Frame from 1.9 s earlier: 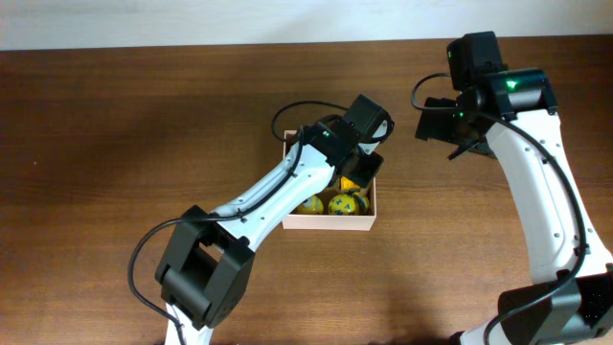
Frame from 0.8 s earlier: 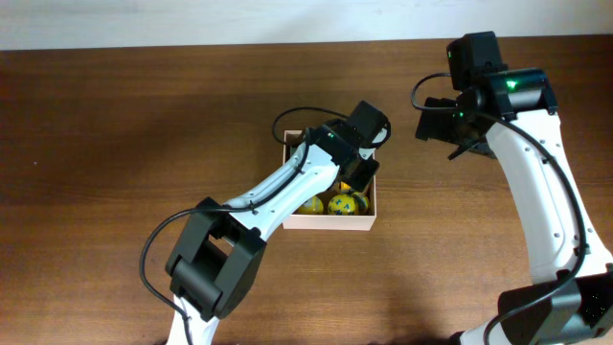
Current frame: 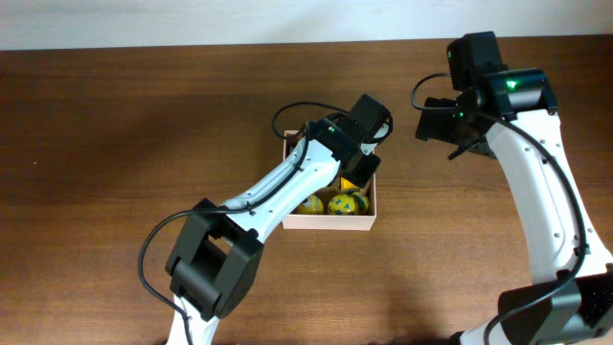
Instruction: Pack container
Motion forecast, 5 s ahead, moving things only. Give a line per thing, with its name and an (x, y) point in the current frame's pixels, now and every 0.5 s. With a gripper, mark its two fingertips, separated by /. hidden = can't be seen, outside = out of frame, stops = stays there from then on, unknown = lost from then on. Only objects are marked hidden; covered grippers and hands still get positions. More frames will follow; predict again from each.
robot's left gripper: (352, 162)/(364, 170) (354, 159)/(367, 167) (355, 159)/(368, 167) (356, 162)/(369, 170) (352, 169)/(364, 177) (343, 167)/(355, 175) (336, 150)/(349, 158) (287, 131)/(310, 134) (235, 137)/(281, 136) (226, 132)/(272, 134) (226, 132)/(272, 135)

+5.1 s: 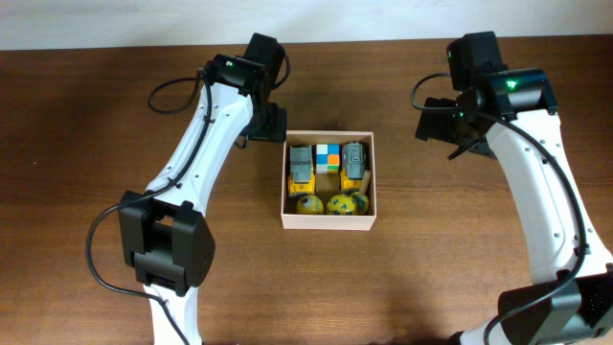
robot's left gripper: (226, 132)/(272, 135) (229, 115)/(276, 116) (199, 23)/(262, 21) (178, 127)/(233, 137) (170, 202)/(220, 211) (169, 215)/(218, 223) (173, 213)/(223, 224) (161, 215)/(213, 221) (149, 218)/(201, 218) stops

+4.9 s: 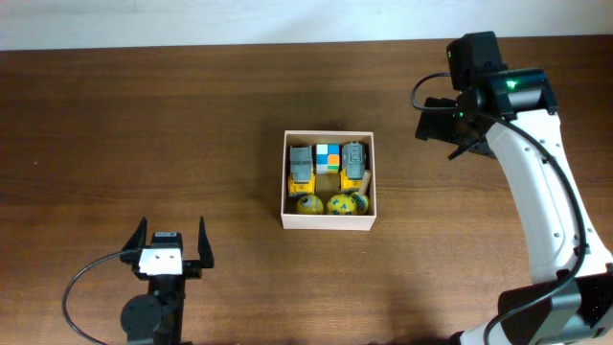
robot's right gripper: (429, 131)/(480, 144) (433, 128)/(485, 142) (480, 144)/(543, 167) (484, 174)/(539, 196) (468, 194)/(512, 211) (453, 203)/(494, 217) (436, 209)/(480, 214) (427, 214)/(477, 210) stops

